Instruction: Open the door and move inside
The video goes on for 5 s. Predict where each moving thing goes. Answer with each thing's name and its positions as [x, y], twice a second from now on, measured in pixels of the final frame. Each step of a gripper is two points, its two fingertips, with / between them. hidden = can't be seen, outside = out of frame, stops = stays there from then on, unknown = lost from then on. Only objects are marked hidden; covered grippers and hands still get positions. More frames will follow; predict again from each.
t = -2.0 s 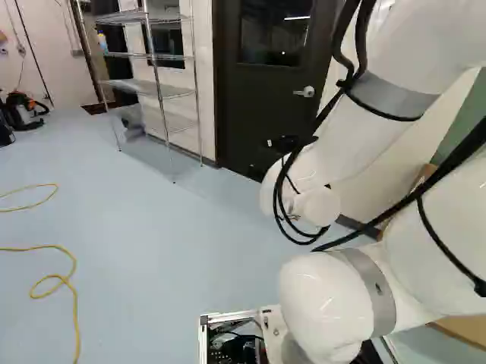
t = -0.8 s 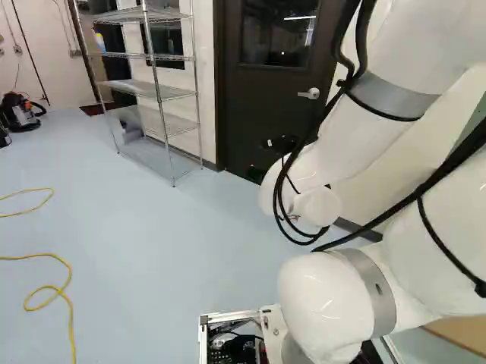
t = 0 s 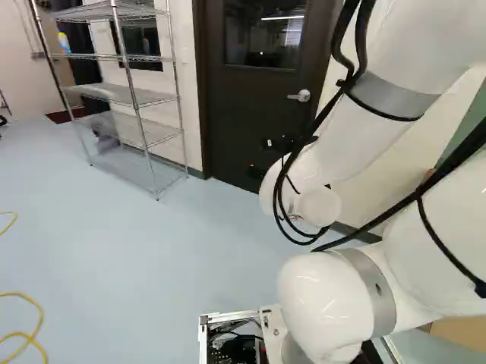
dark door with window: [259, 86] [250, 90] [242, 93] [233, 96] [220, 101] [207, 105] [209, 109] [213, 111] stops
robot's right gripper: [252, 165]/[284, 163] [252, 165]/[284, 163] [252, 165]/[284, 163] [252, 165]/[284, 163] [252, 165]/[284, 163] [252, 165]/[284, 163] [252, 165]/[284, 163] [251, 165]/[284, 163] [250, 161]/[282, 159] [250, 148]/[281, 147] [250, 136]/[281, 135]

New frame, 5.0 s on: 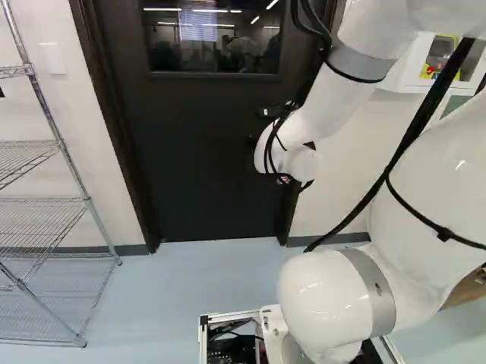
robot's right gripper: [250, 136]/[281, 135] [250, 126]/[281, 125] [249, 115]/[280, 115] [249, 104]/[279, 105] [250, 97]/[281, 97] [251, 96]/[281, 96] [251, 103]/[279, 103] [250, 111]/[278, 111] [249, 118]/[277, 118] [249, 126]/[276, 126] [249, 132]/[275, 132]

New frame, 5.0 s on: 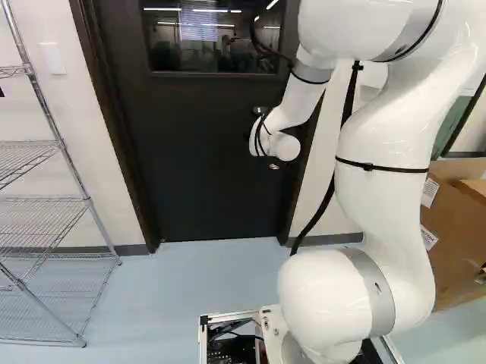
robot's right gripper: [249, 132]/[275, 132] [250, 133]/[277, 133] [252, 127]/[280, 127] [252, 119]/[281, 119] [253, 110]/[282, 111] [254, 101]/[284, 101] [256, 93]/[285, 94] [257, 100]/[285, 100] [258, 107]/[286, 108] [257, 115]/[285, 116] [257, 123]/[283, 123]

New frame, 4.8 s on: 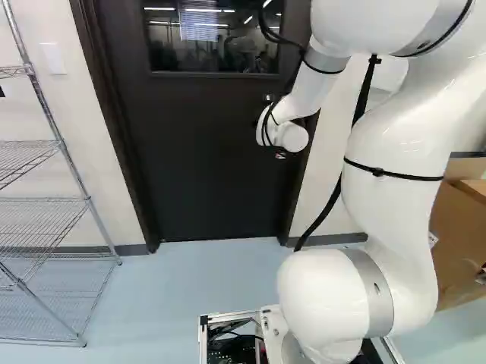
robot's right gripper: [257, 120]/[284, 120] [255, 125]/[281, 126] [253, 123]/[278, 124] [251, 120]/[275, 121] [248, 118]/[271, 118] [245, 115]/[267, 116] [244, 113]/[265, 113] [243, 114]/[264, 114] [241, 117]/[264, 117] [240, 119]/[263, 119] [241, 122]/[265, 122]

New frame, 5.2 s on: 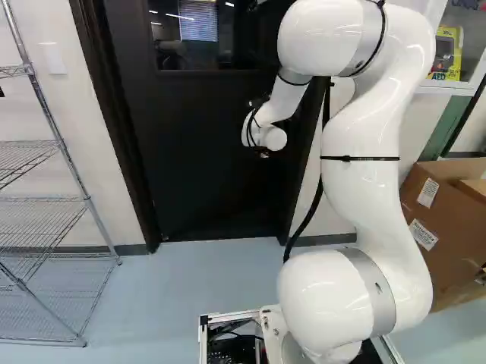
dark door with window: [208, 105] [208, 105] [208, 105] [208, 105] [208, 105] [208, 105] [208, 105] [206, 107] [198, 113] [190, 120] [179, 130]
robot's right gripper: [241, 123]/[266, 123] [243, 127]/[268, 126] [244, 130]/[271, 130] [246, 134]/[274, 134] [248, 139]/[278, 138] [249, 143]/[280, 142] stops

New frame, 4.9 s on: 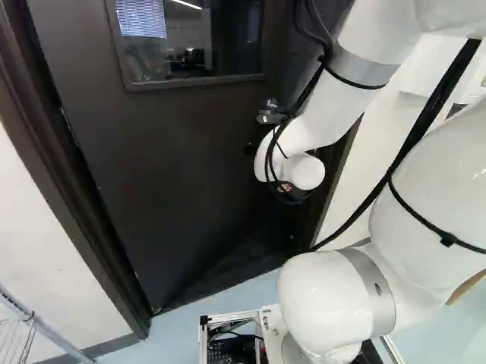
dark door with window: [182, 127] [166, 140] [180, 144] [180, 144] [179, 144] [178, 143] [175, 141] [171, 139] [166, 137] [160, 136] [154, 134]
robot's right gripper: [249, 143]/[280, 142] [249, 143]/[280, 142] [249, 143]/[280, 142] [249, 143]/[280, 142] [247, 142]/[278, 141] [239, 141]/[269, 139] [228, 141]/[258, 137] [216, 141]/[245, 136] [205, 141]/[234, 134] [194, 140]/[223, 133] [184, 140]/[212, 132]

